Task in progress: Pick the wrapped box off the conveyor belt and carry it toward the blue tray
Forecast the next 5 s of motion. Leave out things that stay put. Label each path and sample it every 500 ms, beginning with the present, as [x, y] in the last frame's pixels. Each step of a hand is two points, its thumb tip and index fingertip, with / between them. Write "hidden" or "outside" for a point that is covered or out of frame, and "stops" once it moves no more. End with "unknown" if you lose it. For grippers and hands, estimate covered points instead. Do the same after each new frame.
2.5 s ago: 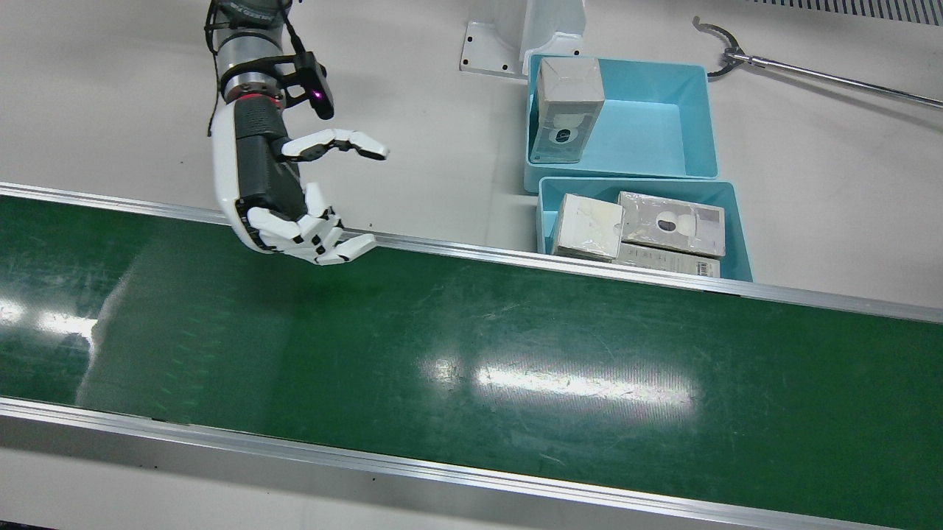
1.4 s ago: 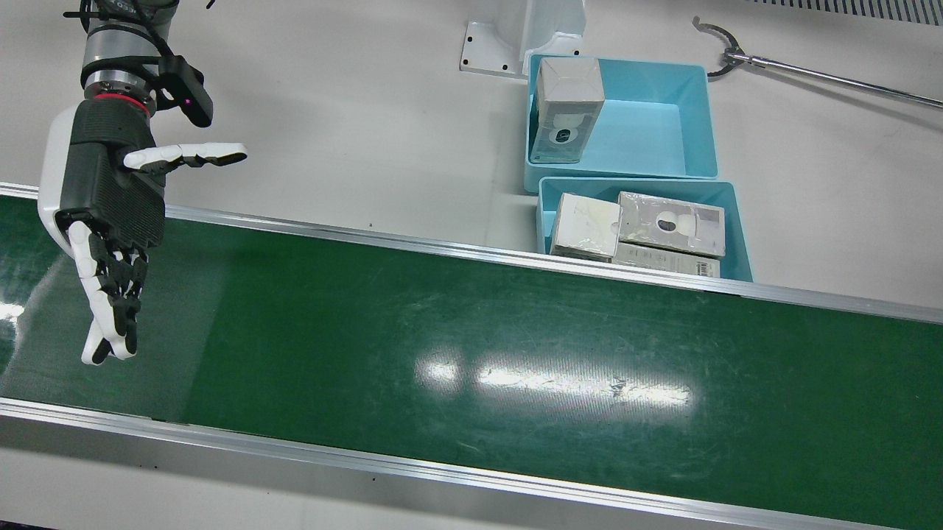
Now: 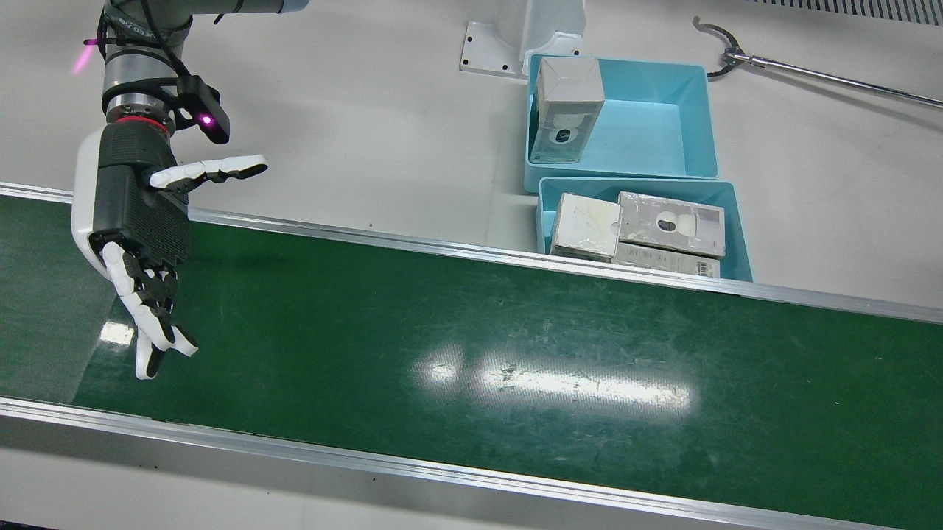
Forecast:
plastic-wrapped white box: hidden hidden hidden [941, 406] [941, 405] [939, 402] [934, 398] [907, 389] [880, 381] [850, 376] [820, 371]
white and black robot hand: [267, 163]/[196, 350] [273, 171]/[204, 352] [280, 172]/[213, 353] [287, 170]/[224, 351] [293, 170]/[234, 351] [299, 172]/[241, 354] [304, 174]/[248, 356] stops

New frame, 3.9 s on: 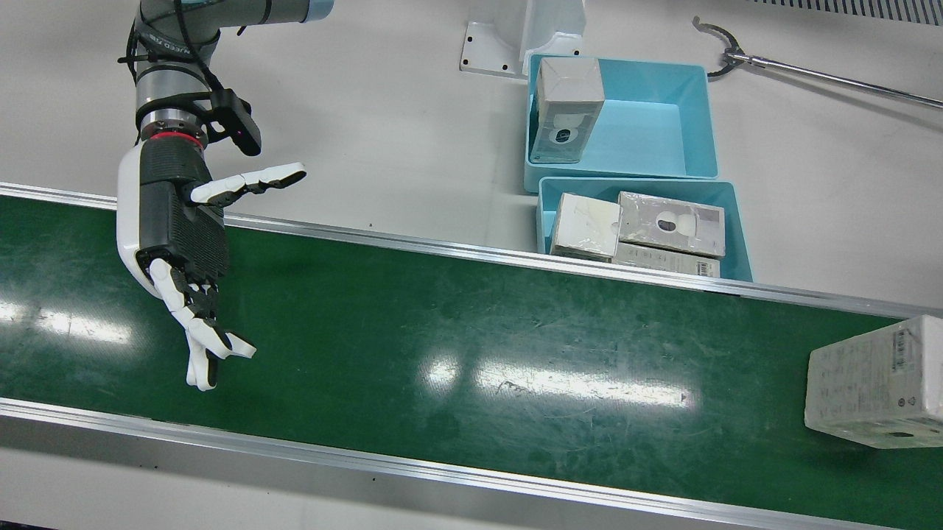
plastic-wrapped white box: [888, 383] [859, 378] [829, 372] [798, 367] [758, 362] [715, 356] [672, 349] [638, 344] [604, 339] [570, 334] [533, 328]
white and black robot hand: [306, 171]/[255, 352] [305, 171]/[253, 353] [304, 171]/[252, 354] [304, 171]/[250, 355] [304, 171]/[250, 355] [317, 181]/[263, 362] [332, 192]/[276, 370] [348, 198]/[294, 375] [364, 203]/[312, 380] [382, 208]/[332, 384] [424, 218]/[381, 387]

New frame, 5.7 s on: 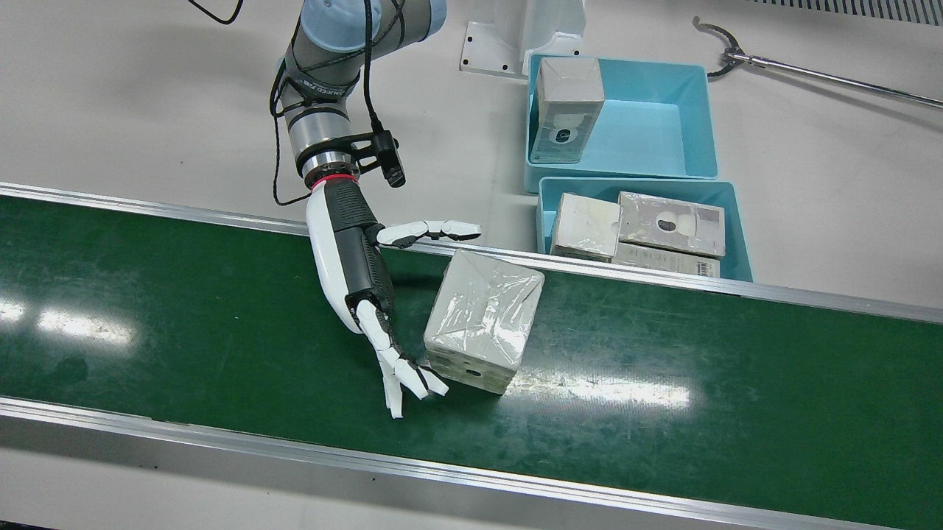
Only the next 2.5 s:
plastic-wrapped white box: [483, 321] [463, 309] [443, 298] [510, 252] [579, 205] [625, 174]
white and black robot hand: [480, 231]/[446, 390] [466, 239]/[447, 369] [451, 247]/[448, 348] [510, 203]/[514, 303] [571, 157]/[581, 257] [611, 127]/[626, 227]

